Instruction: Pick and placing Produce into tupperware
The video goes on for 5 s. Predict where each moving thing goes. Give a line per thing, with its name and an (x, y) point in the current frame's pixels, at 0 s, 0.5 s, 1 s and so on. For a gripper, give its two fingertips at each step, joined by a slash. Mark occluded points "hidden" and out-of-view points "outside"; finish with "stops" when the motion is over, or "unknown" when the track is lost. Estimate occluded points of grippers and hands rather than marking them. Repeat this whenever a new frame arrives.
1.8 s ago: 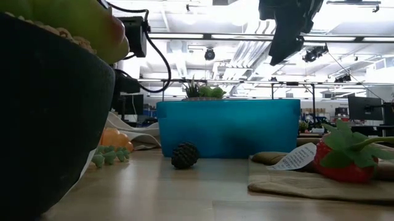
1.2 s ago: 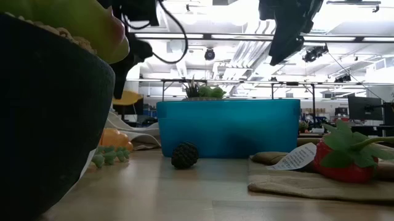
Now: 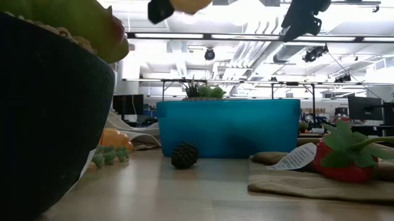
yellow banana: (190, 2) (215, 29) (219, 71) (216, 80) (215, 83) hidden hidden hidden hidden hidden hidden
robot's left gripper: (195, 5)/outside (214, 37)/(220, 25) (214, 75)/(220, 67) (210, 87)/(216, 80) (210, 87)/(216, 79) (216, 69)/(223, 55) outside outside outside outside (94, 17)/(94, 17)
robot's right gripper: (283, 29)/(284, 42) (282, 29)/(283, 42) (283, 29)/(284, 42) (283, 30)/(284, 42) (283, 30)/(284, 42) (290, 34)/(291, 46) (308, 34)/(309, 47) (314, 32)/(316, 53) (315, 20)/(322, 47) (325, 14)/(340, 45) outside

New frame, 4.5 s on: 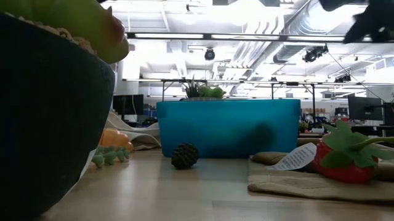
robot's left gripper: outside (94, 18)/(94, 18) (89, 24)/(89, 23) (79, 11)/(79, 10) (83, 16)/(84, 16) (85, 20)/(86, 20) (77, 26)/(78, 26) stops
robot's right gripper: (330, 13)/(346, 43) outside outside outside outside outside/(393, 123) outside outside outside outside outside

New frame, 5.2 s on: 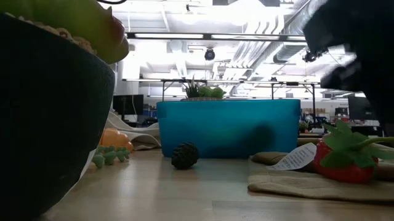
red cherry: hidden (278, 44) (241, 55) (247, 66) (249, 89) hidden hidden hidden hidden hidden hidden
robot's left gripper: (74, 27)/(75, 27) (75, 27)/(75, 27) (72, 22)/(72, 22) (97, 0)/outside (102, 8)/(102, 8) (103, 14)/(103, 14) (101, 15)/(101, 15) (104, 21)/(104, 21) stops
robot's right gripper: outside (281, 42)/(276, 49) (241, 54)/(242, 59) (245, 65)/(247, 70) (246, 90)/(250, 92) (245, 100)/(249, 101) (241, 98)/(249, 101) (260, 64)/(271, 67) (326, 49)/(341, 48) (391, 47)/outside outside

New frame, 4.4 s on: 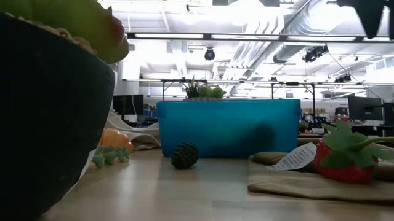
robot's left gripper: (104, 21)/(104, 20) (104, 21)/(104, 20) (104, 21)/(104, 21) (104, 21)/(104, 21) (103, 22)/(103, 21) (101, 23)/(101, 22) (101, 23)/(101, 22) (100, 23)/(100, 23) stops
robot's right gripper: (374, 41)/outside outside outside outside outside outside outside outside outside outside outside

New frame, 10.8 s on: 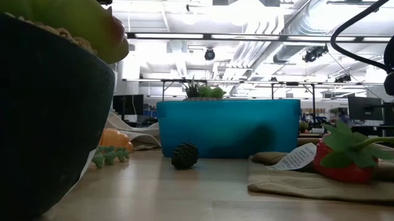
robot's right gripper: outside outside outside (282, 29)/(288, 36) outside/(204, 3) outside outside outside (223, 31)/(224, 35) (224, 73)/(225, 75) (223, 95)/(224, 96)

